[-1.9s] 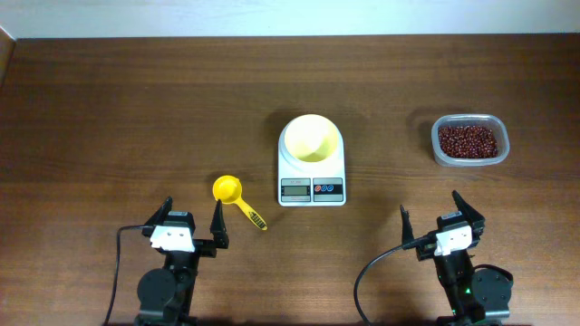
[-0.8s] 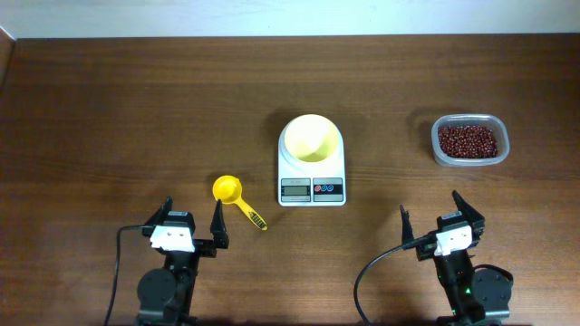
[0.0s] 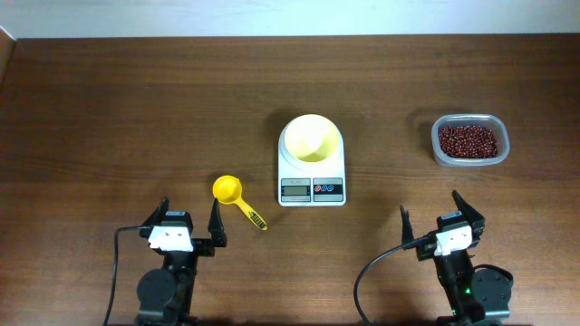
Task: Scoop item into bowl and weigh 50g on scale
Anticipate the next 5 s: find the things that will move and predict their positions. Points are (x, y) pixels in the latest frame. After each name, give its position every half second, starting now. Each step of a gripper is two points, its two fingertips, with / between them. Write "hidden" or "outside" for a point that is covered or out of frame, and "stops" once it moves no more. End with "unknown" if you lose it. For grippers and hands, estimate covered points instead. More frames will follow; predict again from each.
yellow measuring scoop: (237, 199) (237, 199) (237, 199) (237, 199) (237, 199) (237, 199) (237, 199) (237, 197) (239, 168) (241, 139) (241, 125)
robot's left gripper: (168, 199)/(215, 200) (153, 188)/(206, 188) (151, 128)/(204, 126) (175, 103)/(220, 104) (184, 181)/(217, 159) (193, 202)/(220, 176) (203, 208)/(229, 186) (210, 205)/(228, 190) (220, 192)/(220, 192) (221, 139)/(221, 139) (221, 127)/(221, 127)

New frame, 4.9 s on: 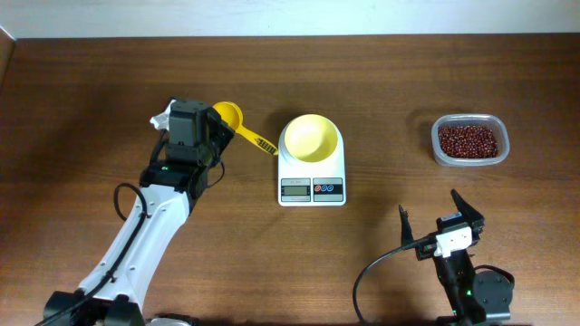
yellow measuring scoop: (240, 125) (242, 125) (245, 125) (245, 126) (254, 127) (266, 129) (280, 133) (295, 142) (304, 152) (309, 157) (311, 158)
robot's left gripper: (220, 126)/(220, 126) (225, 132)/(225, 132) (227, 129)/(227, 129) (227, 130)/(227, 130) (239, 133)/(239, 133) (252, 133)/(252, 133) (274, 138)/(274, 138) (283, 142)/(283, 142) (296, 156)/(296, 156) (297, 159)/(297, 159) (301, 160)/(301, 160)
robot's right gripper: (402, 206)/(451, 191) (402, 202)/(450, 184) (441, 191)/(460, 183) (447, 174)/(473, 179) (399, 144)/(424, 150) (385, 153)/(407, 152) (364, 161)/(383, 160) (312, 169)/(330, 160) (307, 169)/(323, 163) (311, 172)/(320, 168) (314, 171)/(316, 170)

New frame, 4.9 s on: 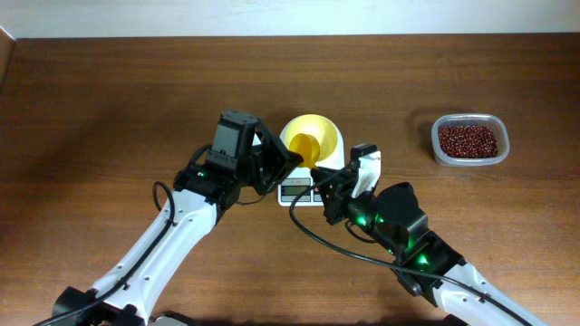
yellow measuring scoop: (311, 158) (310, 158) (311, 158) (315, 157) (331, 156) (378, 153) (416, 145) (450, 119) (463, 95) stops
robot's left gripper: (301, 160)/(301, 160) (300, 161)/(300, 161) (295, 168)/(307, 153) (289, 171)/(313, 142) (291, 155)/(318, 133) (290, 140)/(323, 139) (287, 150)/(322, 151) (291, 169)/(291, 169) (310, 192)/(310, 192) (315, 195)/(315, 195) (314, 185)/(314, 185)
robot's right gripper: (313, 171)/(317, 170) (316, 171)/(316, 171) (316, 171)/(316, 171) (318, 169)/(319, 169) (340, 167)/(340, 167) (392, 164)/(392, 164) (408, 167)/(408, 167) (458, 135)/(458, 135) (462, 105)/(462, 105) stops

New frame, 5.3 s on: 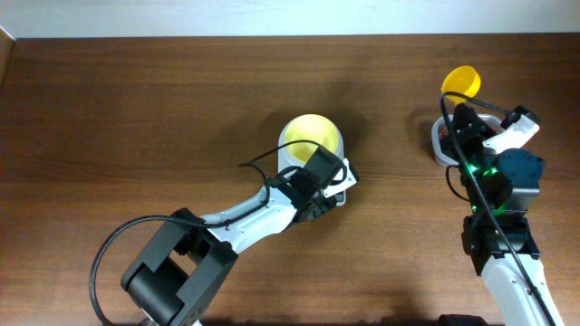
yellow measuring scoop: (460, 94) (459, 96) (459, 96) (459, 96) (459, 96) (466, 93) (477, 92) (472, 100) (468, 108) (463, 116) (458, 124)
robot's left gripper: (321, 188)/(321, 188) (322, 189)/(322, 189) (322, 188)/(322, 188) (320, 188)/(320, 188) (320, 180)/(320, 180) (263, 92)/(263, 92) (189, 70)/(189, 70) (171, 92)/(219, 93) (190, 134)/(234, 144) (178, 135)/(225, 147) (168, 139)/(219, 151)
robot's right gripper: (461, 106)/(462, 106) (460, 108)/(460, 108) (460, 108)/(460, 108) (460, 108)/(460, 108) (460, 108)/(460, 108) (467, 107)/(467, 107) (479, 86)/(479, 86) (471, 108)/(471, 108) (473, 118)/(474, 118) (474, 128)/(474, 128) (457, 134)/(457, 134)

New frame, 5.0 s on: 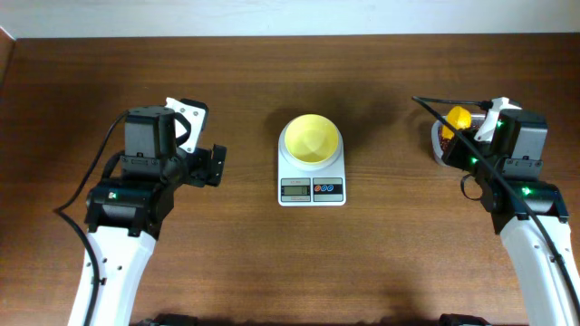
yellow measuring scoop: (458, 125) (479, 130) (482, 118) (481, 110) (477, 124) hidden hidden hidden hidden hidden hidden
robot's left gripper: (168, 139)/(219, 151) (168, 139)/(219, 151) (168, 135)/(219, 147) (226, 160)/(257, 195) (217, 149)/(250, 187) stops
robot's right gripper: (459, 134)/(459, 134) (477, 144)/(477, 144) (479, 121)/(479, 121) (479, 118)/(479, 118) (475, 127)/(475, 127) (476, 147)/(476, 147) (471, 151)/(471, 151) (471, 152)/(471, 152) (464, 150)/(464, 150) (464, 151)/(464, 151) (462, 155)/(462, 155)

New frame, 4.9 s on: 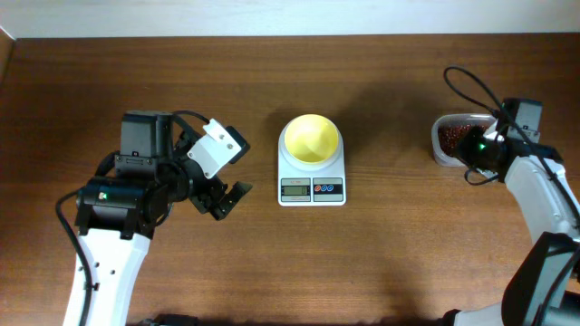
yellow measuring scoop: hidden (473, 145) (471, 145) (472, 145) (475, 144) (477, 143) (477, 139) (457, 130) (412, 125) (361, 126) (342, 122)
robot's right gripper: (462, 151)/(462, 151) (464, 154)/(465, 154) (461, 153)/(461, 153) (465, 154)/(465, 154) (485, 151)/(485, 151) (477, 149)/(477, 149) (491, 148)/(491, 148) (482, 142)/(482, 142) (418, 132)/(418, 132) (361, 131)/(361, 131) (341, 136)/(341, 136)

